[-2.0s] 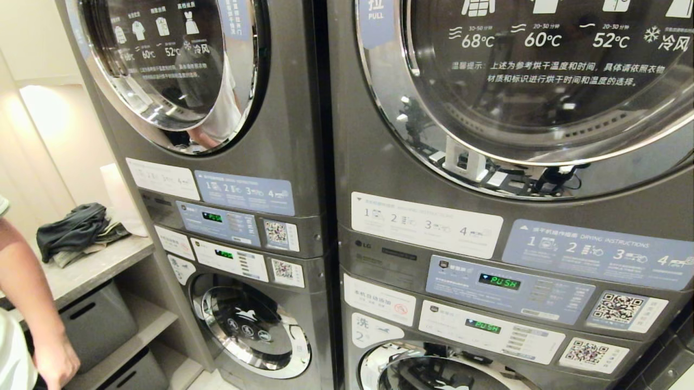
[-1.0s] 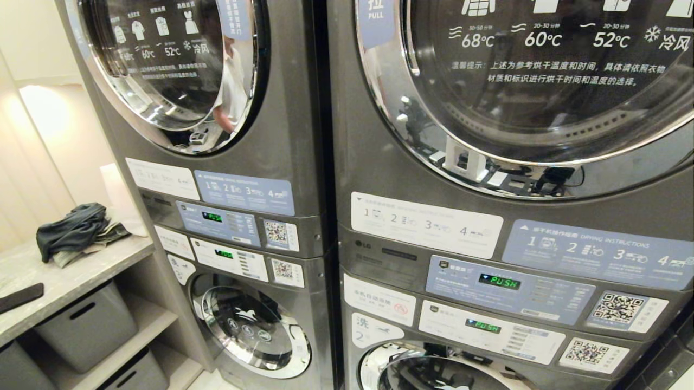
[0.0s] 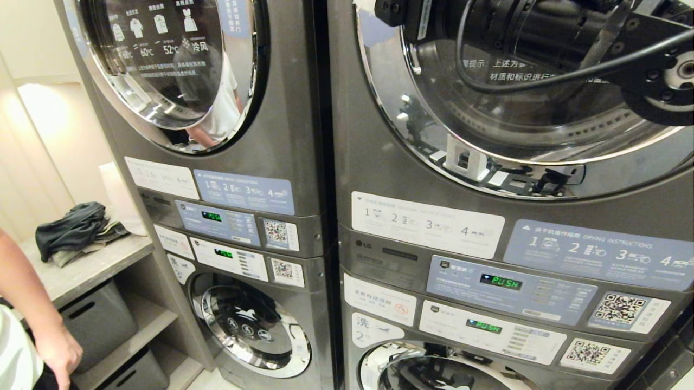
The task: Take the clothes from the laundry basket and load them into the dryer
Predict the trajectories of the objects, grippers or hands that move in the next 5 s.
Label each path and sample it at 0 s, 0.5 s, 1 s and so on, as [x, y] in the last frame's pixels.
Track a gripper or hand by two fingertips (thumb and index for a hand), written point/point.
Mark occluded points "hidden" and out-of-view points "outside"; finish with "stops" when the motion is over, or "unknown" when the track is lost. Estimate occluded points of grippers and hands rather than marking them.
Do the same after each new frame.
round dryer door: [542, 49] [542, 49] [542, 49] [540, 50] [537, 51] [533, 55] [536, 63] [540, 67] stops
right gripper: [358, 2]/[364, 0] [349, 27]/[355, 25] [344, 42]/[351, 40] [333, 55]/[340, 53] [322, 51]/[329, 49] [314, 48]/[321, 45] [352, 82]/[359, 75] [455, 50]/[466, 28] [491, 54]/[507, 26] [450, 82]/[464, 56] [429, 125]/[439, 103]
human hand: [63, 388]/[72, 372] [81, 384]/[90, 359] [68, 389]/[79, 370] [76, 384]/[87, 360] [76, 386]/[87, 363] [68, 389]/[80, 372] [75, 389]/[87, 368] [78, 389]/[92, 365] [65, 389]/[80, 373] [54, 389]/[67, 382] [66, 389]/[77, 373]

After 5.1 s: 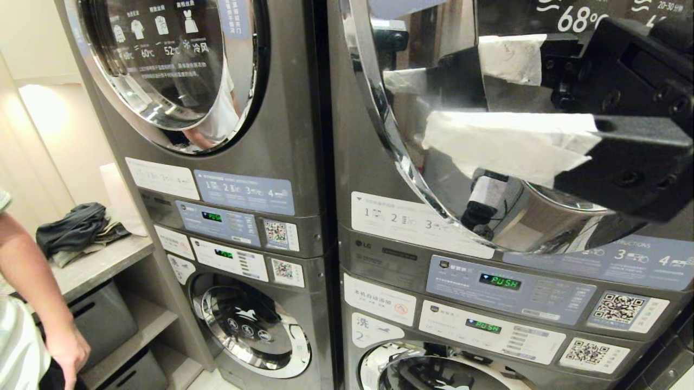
round dryer door: [542, 68] [578, 85] [613, 103] [600, 100] [603, 101] [603, 101] [603, 101] [603, 101] [603, 101] [603, 101] [526, 94]
right gripper: [423, 136]/[433, 116] [610, 269]/[623, 251] outside outside outside outside outside outside outside outside outside
human hand: [69, 389]/[79, 370] [83, 387]/[95, 362] [72, 389]/[83, 372] [50, 389]/[63, 386] outside outside outside outside outside outside outside

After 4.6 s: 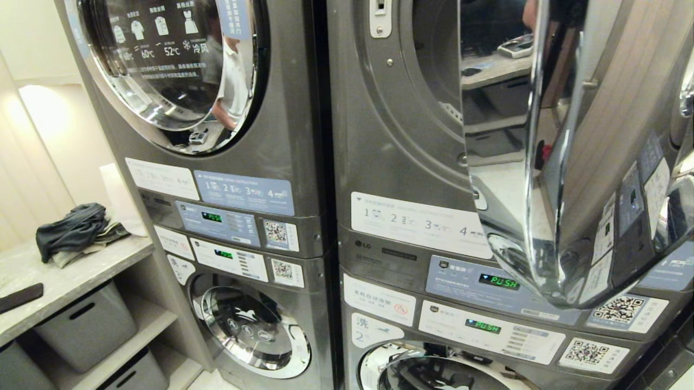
round dryer door: [603, 101] [506, 92] [410, 84] [317, 76] [291, 78] [313, 68] [351, 49] [369, 38] stops

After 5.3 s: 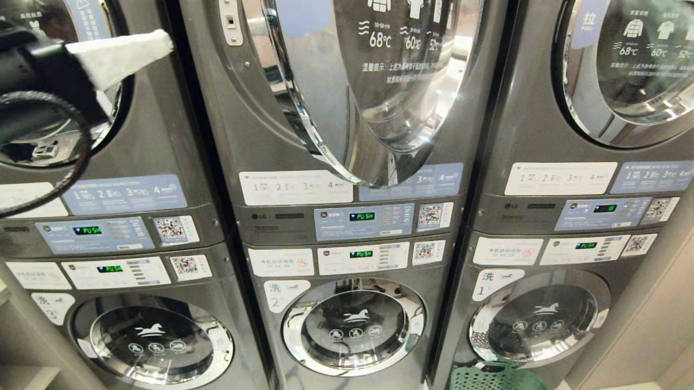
round dryer door: [369, 38] [369, 38] [380, 38] [517, 48] [592, 49] [605, 45] [596, 41] stops
left gripper: [171, 44]/[164, 32] [269, 44]/[261, 32] [297, 41]/[288, 30] [505, 30]/[496, 20] [644, 59]/[636, 49] [624, 105]/[616, 97] [445, 122]/[438, 115] [301, 203]/[293, 195] [215, 284]/[210, 274] outside outside

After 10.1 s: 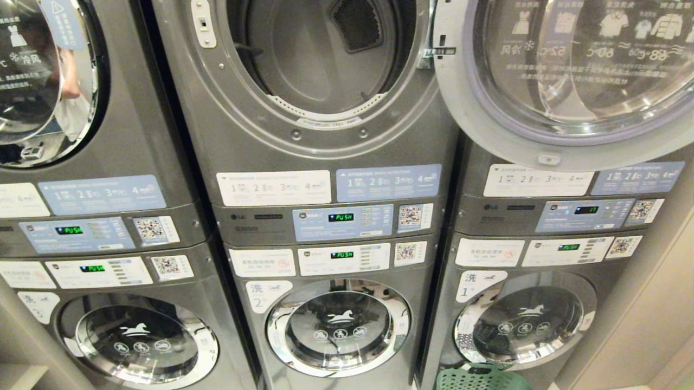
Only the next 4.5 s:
round dryer door: [586, 36] [544, 34] [494, 30] [450, 28] [462, 28] [468, 29] [464, 28] [464, 26] [464, 23] [465, 19]

